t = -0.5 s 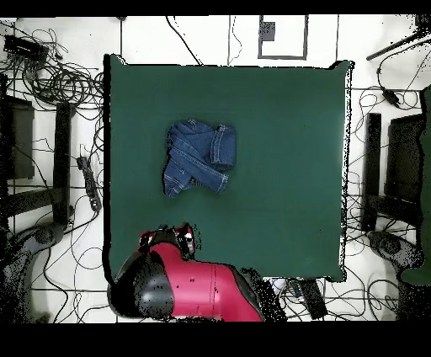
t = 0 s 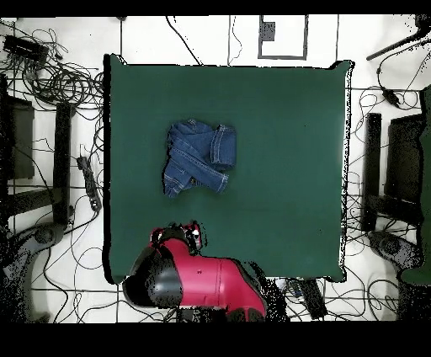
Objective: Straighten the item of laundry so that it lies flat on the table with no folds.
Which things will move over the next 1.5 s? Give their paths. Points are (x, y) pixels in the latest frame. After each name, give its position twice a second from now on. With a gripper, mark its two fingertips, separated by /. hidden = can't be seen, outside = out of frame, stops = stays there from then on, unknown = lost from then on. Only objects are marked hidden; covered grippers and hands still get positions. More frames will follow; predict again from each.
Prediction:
gripper: (179, 224)/(193, 223) (189, 225)/(204, 224) (190, 231)/(203, 229) (190, 235)/(203, 233)

